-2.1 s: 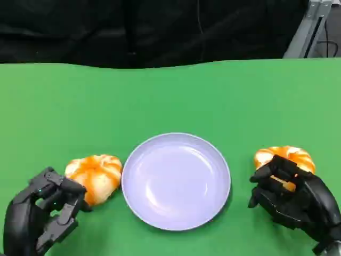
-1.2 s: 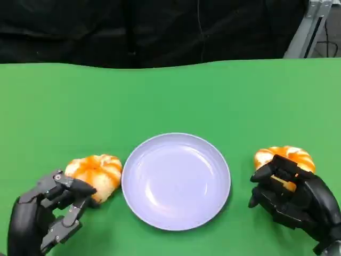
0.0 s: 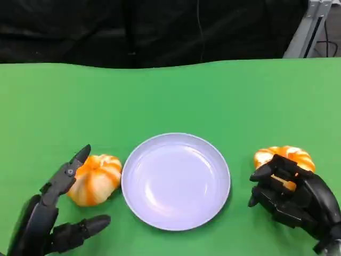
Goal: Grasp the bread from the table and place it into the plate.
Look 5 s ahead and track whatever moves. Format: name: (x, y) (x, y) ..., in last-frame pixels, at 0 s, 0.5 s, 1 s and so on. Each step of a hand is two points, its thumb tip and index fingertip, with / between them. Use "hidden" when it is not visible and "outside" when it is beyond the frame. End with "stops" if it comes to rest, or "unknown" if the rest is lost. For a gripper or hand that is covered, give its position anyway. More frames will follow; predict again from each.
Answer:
orange striped bread bun: (94, 180) (94, 180) (94, 180) (94, 180) (94, 179) (94, 179) (94, 178) (93, 178) (92, 178) (91, 178) (87, 172)
left robot hand: (110, 219)/(90, 145) (107, 213)/(98, 149) (110, 205)/(104, 149) (114, 206)/(109, 156) (109, 203)/(109, 156) (103, 203)/(111, 158) (102, 202)/(110, 160) (102, 200)/(110, 162) (102, 200)/(109, 166) (101, 200)/(107, 171) (95, 196)/(102, 165)

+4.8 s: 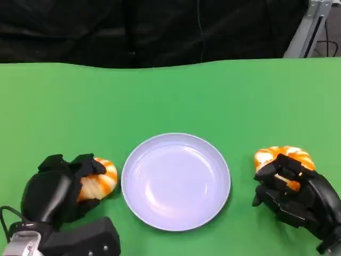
orange striped bread bun: (90, 178) (82, 163) (94, 156) (124, 152) (150, 152) (174, 157) (179, 166) (175, 170) (174, 169) (174, 173) (175, 175)
left robot hand: (99, 202)/(106, 171) (90, 187)/(97, 157) (104, 181)/(111, 152) (132, 179)/(142, 150) (156, 177)/(168, 149) (176, 183)/(191, 154) (180, 191)/(195, 161) (176, 193)/(191, 164) (177, 193)/(191, 157) (182, 193)/(191, 147) (180, 191)/(184, 136)
right robot hand: (257, 189)/(254, 179) (257, 188)/(254, 178) (256, 188)/(254, 178) (256, 188)/(254, 178) (256, 188)/(253, 178) (256, 188)/(253, 178) (256, 185)/(253, 174) (256, 184)/(253, 173) (256, 184)/(253, 173) (255, 184)/(251, 170) (254, 183)/(251, 170)

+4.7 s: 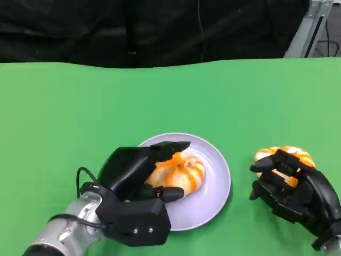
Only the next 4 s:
left robot hand: (184, 193)/(190, 143) (177, 190)/(180, 131) (171, 188)/(170, 120) (157, 184)/(153, 116) (138, 181)/(131, 118) (119, 181)/(109, 124) (105, 187)/(97, 143) (101, 192)/(102, 169) (98, 195)/(105, 184)
right robot hand: (254, 183)/(250, 169) (255, 183)/(251, 170) (255, 182)/(252, 172) (256, 182)/(253, 173) (256, 183)/(254, 174) stops

